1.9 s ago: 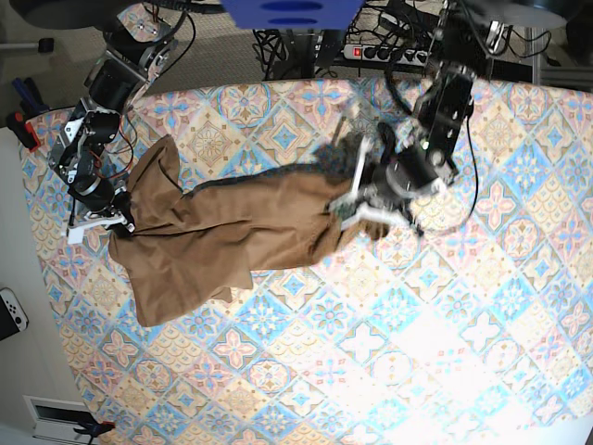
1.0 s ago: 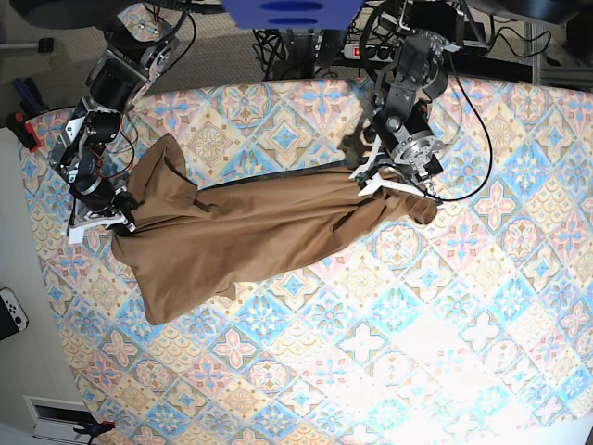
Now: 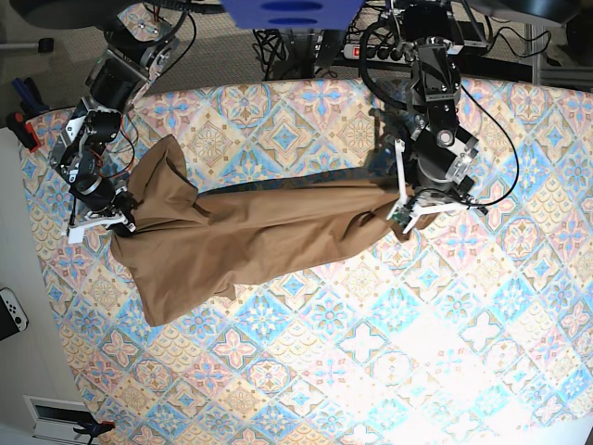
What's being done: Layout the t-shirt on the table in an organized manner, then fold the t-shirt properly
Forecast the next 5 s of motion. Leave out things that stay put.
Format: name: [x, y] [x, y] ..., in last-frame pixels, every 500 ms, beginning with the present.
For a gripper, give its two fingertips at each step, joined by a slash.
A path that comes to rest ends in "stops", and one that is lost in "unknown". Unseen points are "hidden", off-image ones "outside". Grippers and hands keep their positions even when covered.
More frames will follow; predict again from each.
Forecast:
brown t-shirt: [239, 232] [239, 231] [239, 231] [246, 231] [254, 231] [258, 227] [259, 220] stops
robot's left gripper: [434, 207]/[420, 195] [429, 236]/[395, 210] [410, 227]/[384, 204] [388, 217]/[387, 215] [442, 265]/[440, 264] [429, 220]/[427, 219] [387, 108]/[387, 107] [416, 141]/[408, 127] [394, 158]/[379, 132] [414, 212]/[391, 191] [406, 210]/[386, 188]

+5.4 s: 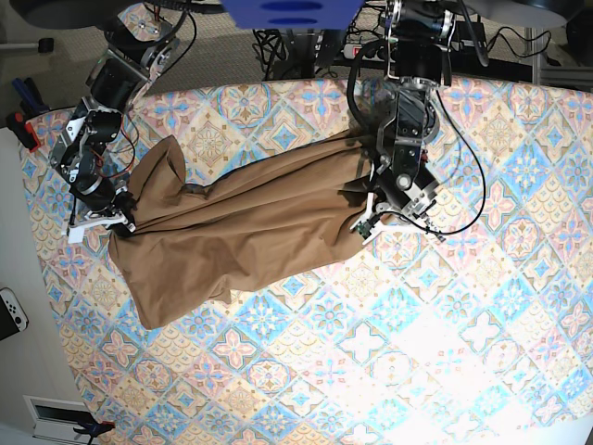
brown t-shirt: [258, 219] [260, 221] [266, 223] [272, 226] [276, 227] stops
robot's left gripper: [392, 211]/[390, 208] [407, 252]/[406, 252] [408, 269]/[407, 269] [440, 294]/[406, 268] [472, 251]/[433, 230] [473, 207]/[436, 185] [473, 205]/[436, 182] [450, 161]/[415, 138] [417, 140]/[382, 117] [415, 153]/[380, 130] [386, 142]/[386, 142]
robot's right gripper: [138, 213]/[137, 212] [138, 213]/[137, 212] [138, 213]/[137, 212] [124, 222]/[115, 215] [124, 211]/[108, 205] [136, 178]/[126, 166] [151, 169]/[143, 157] [172, 185]/[163, 174] [172, 185]/[163, 174] [173, 185]/[163, 174] [171, 177]/[167, 172]

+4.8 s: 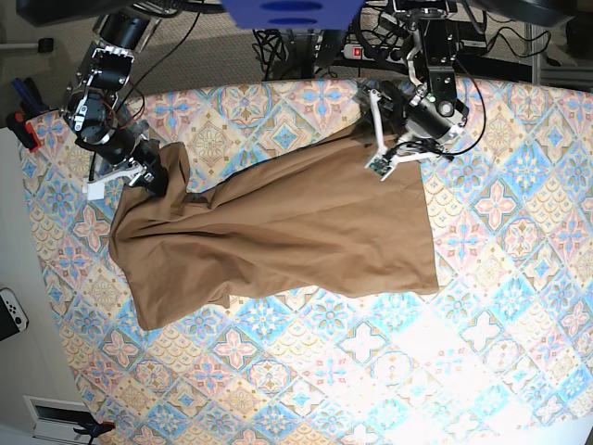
brown t-shirt: [279, 227] [279, 227] [279, 227] [279, 227] [279, 227] [279, 227] [280, 227] [281, 235] [281, 237] [279, 227] [282, 210]
robot's left gripper: [388, 149]/[371, 136] [407, 148]/[390, 135] [409, 149]/[390, 134] [409, 138]/[397, 129] [423, 146]/[399, 126] [409, 138]/[394, 126] [402, 134]/[401, 133] [441, 171]/[440, 170] [468, 232]/[467, 231] [434, 146]/[432, 145] [452, 120]/[450, 119]
robot's right gripper: [172, 180]/[165, 172] [174, 179]/[167, 171] [175, 178]/[166, 168] [174, 174]/[166, 164] [174, 173]/[166, 164] [174, 174]/[166, 164] [173, 171]/[166, 165] [171, 165]/[170, 165] [157, 215]/[157, 214] [116, 173]/[116, 173] [126, 134]/[126, 134]

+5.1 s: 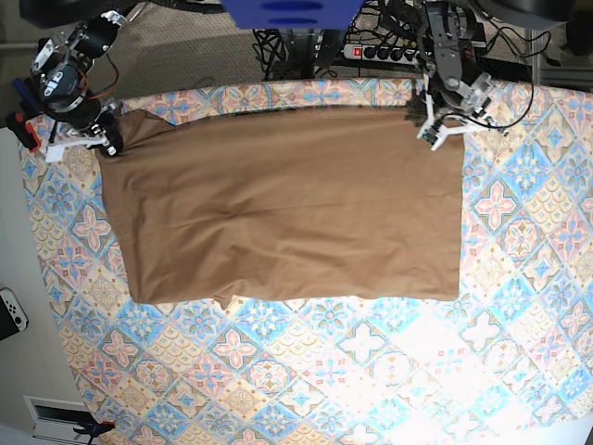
brown t-shirt: [283, 207] [283, 213] [286, 220] [289, 227] [291, 230] [294, 233] stops
robot's left gripper: [460, 120]/[458, 119] [475, 151]/[474, 151] [478, 174]/[477, 173] [479, 191]/[478, 190] [481, 201]/[480, 200] [458, 215]/[457, 214] [460, 201]/[459, 200] [481, 218]/[451, 193] [480, 236]/[444, 215] [488, 234]/[450, 216] [488, 234]/[451, 216]
robot's right gripper: [126, 139]/[125, 139] [127, 138]/[127, 137] [144, 167]/[144, 167] [149, 167]/[149, 166] [159, 197]/[159, 197] [155, 196]/[155, 196] [151, 210]/[150, 210] [173, 235]/[151, 227] [170, 256]/[148, 248] [126, 251]/[106, 242] [140, 266]/[120, 259]

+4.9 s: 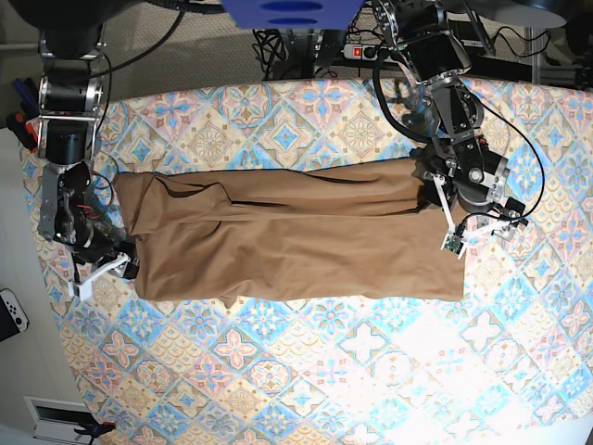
brown t-shirt: [296, 235] [296, 234] [298, 234] [308, 235] [306, 233] [305, 232] [305, 232] [305, 233] [304, 233] [310, 231] [316, 228]
robot's left gripper: [488, 234]/[451, 216] [489, 234]/[452, 215] [487, 233]/[450, 215] [479, 226]/[443, 207] stops
robot's right gripper: [138, 261]/[118, 254] [150, 273]/[131, 266] [156, 266]/[155, 265] [168, 270]/[166, 270] [149, 234]/[148, 234] [164, 212]/[143, 214] [166, 276]/[144, 277] [202, 264]/[183, 270] [174, 257]/[172, 257] [203, 262]/[202, 263] [207, 205]/[199, 211]

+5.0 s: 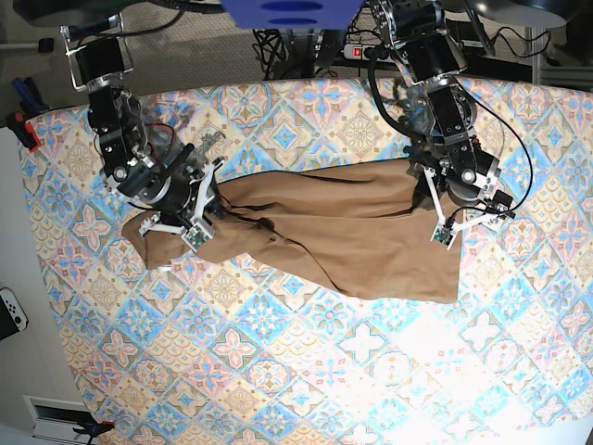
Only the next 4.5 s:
brown t-shirt: [316, 228] [316, 228] [316, 228] [316, 228] [316, 228] [316, 228] [316, 228] [312, 232] [307, 236] [306, 237]
robot's left gripper: [475, 223]/[439, 204] [476, 222]/[440, 203] [476, 219]/[440, 200] [476, 219]/[440, 200] [476, 220]/[440, 201] [476, 221]/[440, 202] [476, 221]/[440, 202] [490, 244]/[451, 231] [499, 285]/[462, 278] [467, 291]/[435, 290]
robot's right gripper: [207, 205]/[199, 211] [213, 194]/[191, 209] [202, 241]/[176, 259] [199, 219]/[176, 237] [198, 221]/[175, 238] [208, 214]/[200, 222] [191, 229]/[190, 229] [182, 305]/[181, 305] stops

